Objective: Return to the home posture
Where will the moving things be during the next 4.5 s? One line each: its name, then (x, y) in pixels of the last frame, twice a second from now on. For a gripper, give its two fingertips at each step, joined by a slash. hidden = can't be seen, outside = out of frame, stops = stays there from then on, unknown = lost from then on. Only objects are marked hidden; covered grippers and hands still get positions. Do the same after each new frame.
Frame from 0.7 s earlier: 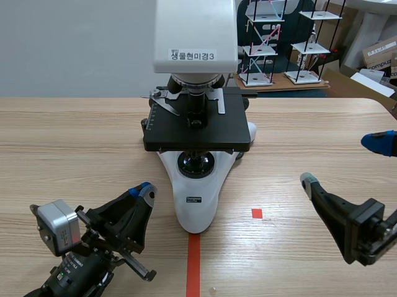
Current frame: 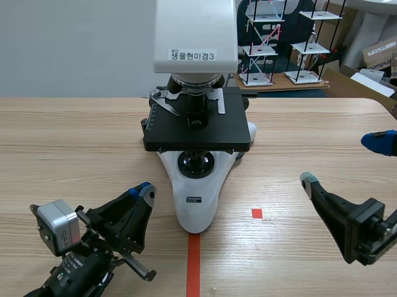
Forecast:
robot's left gripper: (151, 188)/(151, 188) (151, 188)/(151, 188) (151, 188)/(151, 188) (75, 178)/(104, 207) (55, 174)/(85, 228) (42, 171)/(82, 227) (25, 156)/(70, 205) stops

